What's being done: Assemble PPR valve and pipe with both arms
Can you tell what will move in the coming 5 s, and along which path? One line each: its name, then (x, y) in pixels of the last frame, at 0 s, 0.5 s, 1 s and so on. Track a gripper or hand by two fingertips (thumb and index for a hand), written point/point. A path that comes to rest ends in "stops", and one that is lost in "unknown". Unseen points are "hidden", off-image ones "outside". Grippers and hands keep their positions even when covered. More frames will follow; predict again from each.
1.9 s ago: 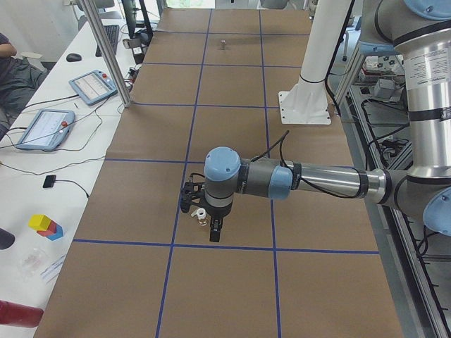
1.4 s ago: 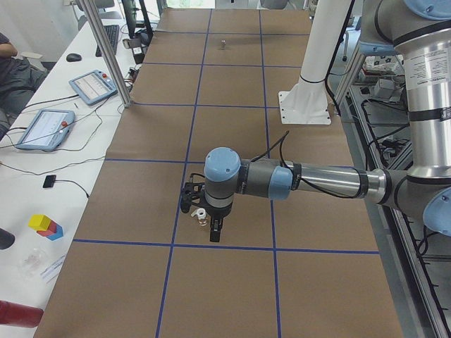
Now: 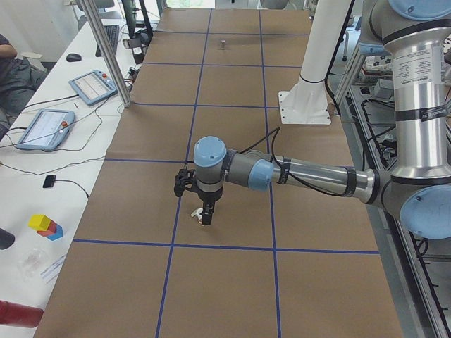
white PPR valve with brass ends: (201, 216) (201, 216) (201, 216) (201, 216) (201, 216) (201, 216) (198, 204) (194, 183) (200, 151) (207, 118) (210, 102)
robot's left gripper: (208, 222)/(212, 200) (200, 219)/(205, 199) (199, 221)/(206, 202) (197, 222)/(203, 205) (199, 222)/(203, 208) (200, 221)/(204, 208) (199, 213)/(202, 206) (194, 187)/(196, 180) (197, 140)/(198, 133) (209, 112)/(209, 107) (211, 98)/(211, 94)
robot's right gripper: (233, 2)/outside (233, 2)/outside (233, 2)/outside (233, 2)/outside (233, 2)/outside (233, 2)/outside (233, 2)/outside (232, 2)/outside (231, 5)/(228, 0) (231, 9)/(227, 4) (231, 10)/(227, 6)

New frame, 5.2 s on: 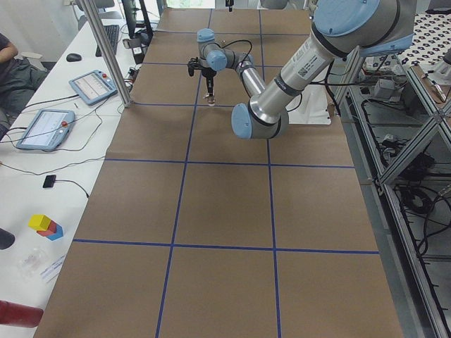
robot's left gripper: (211, 96)/(211, 92) (211, 96)/(211, 92) (212, 96)/(212, 92) (212, 96)/(212, 93) (212, 97)/(212, 93) (212, 99)/(212, 92) (211, 94)/(211, 85) (213, 102)/(214, 91) (215, 108)/(217, 97) stops
robot's right gripper: (231, 10)/(227, 6) (231, 11)/(227, 6) (231, 11)/(228, 6) (231, 11)/(228, 6) (231, 11)/(228, 6) (231, 11)/(228, 6) (231, 13)/(227, 8) (227, 19)/(226, 13) (226, 28)/(225, 22) (226, 36)/(225, 31) (225, 43)/(224, 38)

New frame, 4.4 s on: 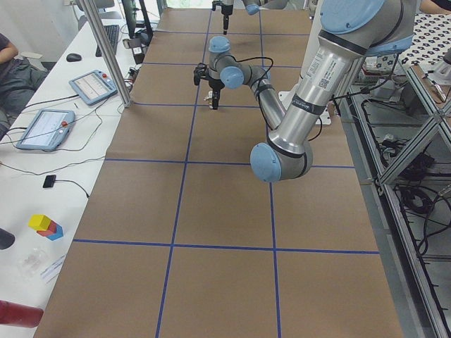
short metal pipe fitting: hidden hidden hidden hidden hidden hidden hidden hidden (208, 41) (210, 53) (212, 64)
robot's left gripper: (215, 109)/(216, 98) (214, 111)/(216, 99) (214, 111)/(216, 100) (214, 112)/(216, 101) (214, 112)/(216, 101) (215, 112)/(216, 101) (214, 112)/(216, 101) (214, 112)/(216, 101) (212, 113)/(214, 102) (208, 133)/(212, 121) (203, 151)/(210, 138)
robot's right gripper: (225, 34)/(225, 28) (226, 42)/(225, 36) (224, 45)/(223, 40) (225, 44)/(224, 39) (225, 45)/(224, 41) (224, 44)/(223, 40) (224, 44)/(224, 41) (224, 42)/(223, 41) (214, 39)/(214, 37) (209, 58)/(210, 56) (215, 77)/(216, 74)

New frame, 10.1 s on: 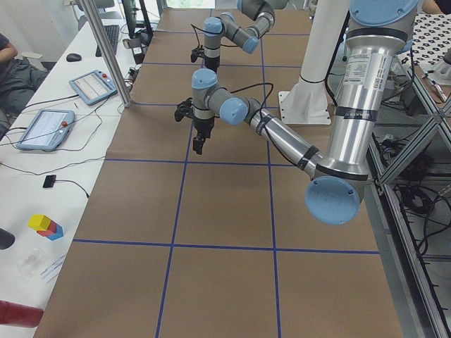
robot's left gripper: (199, 154)/(207, 139) (200, 153)/(208, 138) (200, 153)/(208, 138) (200, 153)/(208, 138) (200, 152)/(208, 137) (200, 152)/(209, 137) (201, 152)/(209, 137) (201, 151)/(209, 136) (201, 149)/(209, 133) (197, 160)/(207, 144) (200, 185)/(211, 167)
robot's right gripper: (212, 88)/(214, 85) (213, 88)/(214, 85) (213, 89)/(214, 86) (212, 89)/(214, 86) (212, 90)/(213, 87) (212, 90)/(214, 87) (212, 90)/(214, 87) (211, 92)/(214, 85) (210, 84)/(214, 75) (215, 58)/(217, 50) (218, 37)/(219, 30)

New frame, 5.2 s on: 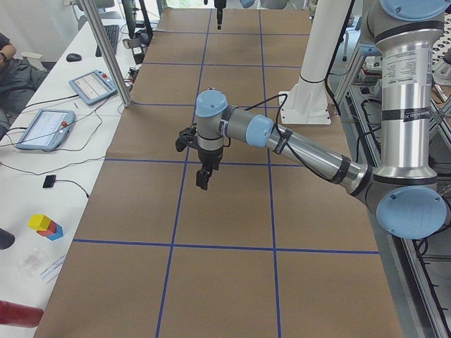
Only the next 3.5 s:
hand on the left: outside outside (6, 71)/(11, 74) (8, 67)/(14, 70) (12, 70)/(19, 75) (17, 71)/(24, 76) (22, 68)/(28, 72) (26, 65)/(31, 69)
robot's left gripper: (204, 189)/(215, 171) (207, 197)/(217, 178) (211, 208)/(221, 187) (210, 228)/(220, 206) (211, 230)/(219, 207) (215, 225)/(221, 201) (210, 227)/(218, 204) (210, 233)/(217, 210)
robot's right gripper: (220, 29)/(219, 22) (225, 13)/(224, 6) (229, 8)/(228, 2) stops

